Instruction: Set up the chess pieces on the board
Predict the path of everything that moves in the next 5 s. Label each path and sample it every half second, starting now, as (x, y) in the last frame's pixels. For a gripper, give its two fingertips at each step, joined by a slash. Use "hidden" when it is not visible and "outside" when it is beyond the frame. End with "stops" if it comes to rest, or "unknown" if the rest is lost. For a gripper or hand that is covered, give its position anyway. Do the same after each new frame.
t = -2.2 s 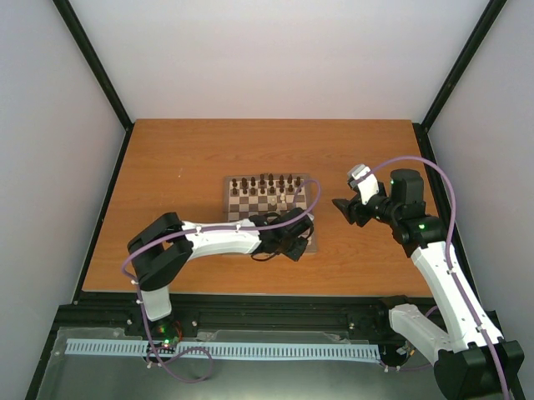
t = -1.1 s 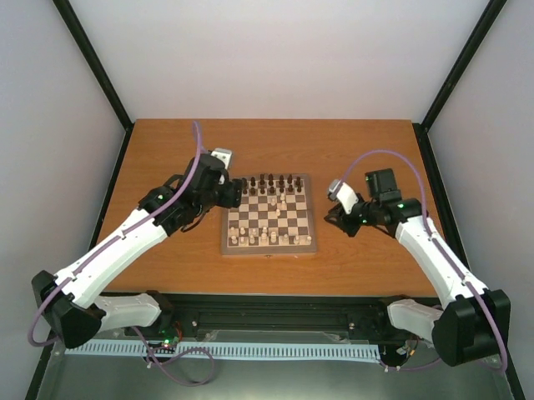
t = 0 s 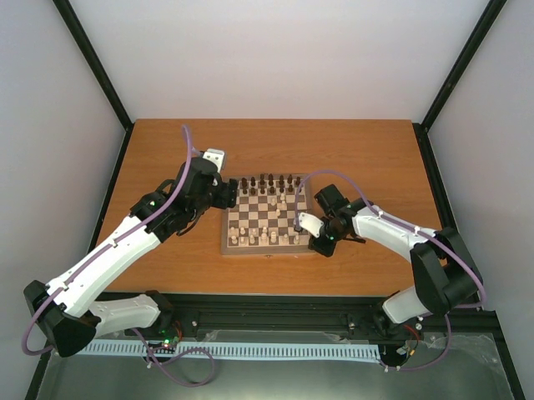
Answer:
robot's right gripper: (310, 248)/(311, 247) (308, 244)/(308, 243) (308, 245)/(309, 244) (314, 241)/(314, 240) (312, 241)/(312, 240) (310, 240)/(310, 239) (307, 208)/(312, 198) (277, 215)/(281, 206) (275, 214)/(279, 205) (275, 214)/(277, 210) (275, 217)/(276, 214)

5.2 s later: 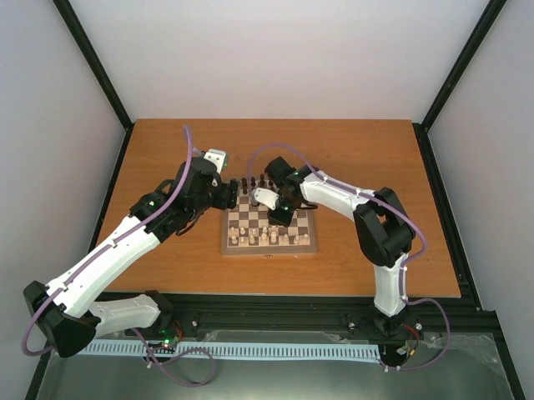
robot's right gripper: (272, 224)/(273, 222) (273, 229)/(274, 227) (273, 231)/(274, 227) (273, 232)/(275, 226) (281, 207)/(285, 201) (281, 209)/(285, 202) (280, 208)/(283, 204) (286, 218)/(288, 215) (283, 231)/(284, 228) (283, 233)/(284, 229) (277, 226)/(281, 218)

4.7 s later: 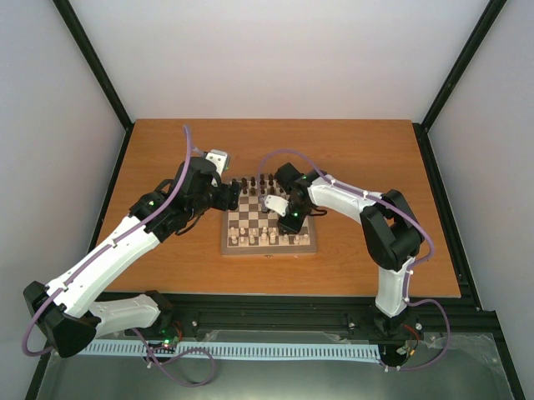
robot's right gripper: (282, 234)/(285, 227) (270, 207)/(274, 199) (269, 205)/(274, 197) (266, 204)/(270, 199) (271, 209)/(273, 206) (292, 223)/(294, 220) (292, 228)/(293, 226) (291, 230)/(293, 228) (291, 231)/(293, 228) (292, 229)/(295, 222) (282, 198)/(286, 192)

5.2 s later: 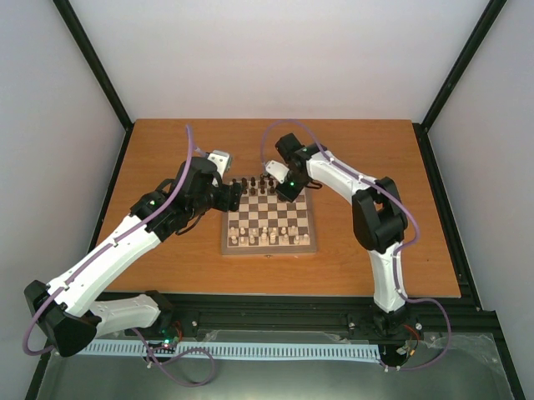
robot's left gripper: (215, 179)/(243, 187) (216, 179)/(243, 187) (216, 179)/(243, 187) (216, 179)/(243, 187) (216, 179)/(243, 187) (216, 179)/(243, 187) (216, 179)/(243, 187) (216, 179)/(243, 187) (216, 180)/(244, 188) (211, 180)/(244, 190) (179, 175)/(216, 182)
robot's right gripper: (280, 200)/(285, 194) (278, 198)/(283, 192) (279, 201)/(282, 197) (280, 201)/(282, 199) (298, 215)/(299, 213) (302, 225)/(303, 222) (302, 230)/(303, 228) (301, 231)/(303, 227) (310, 218)/(315, 212) (329, 188)/(352, 170) (347, 166)/(381, 156)

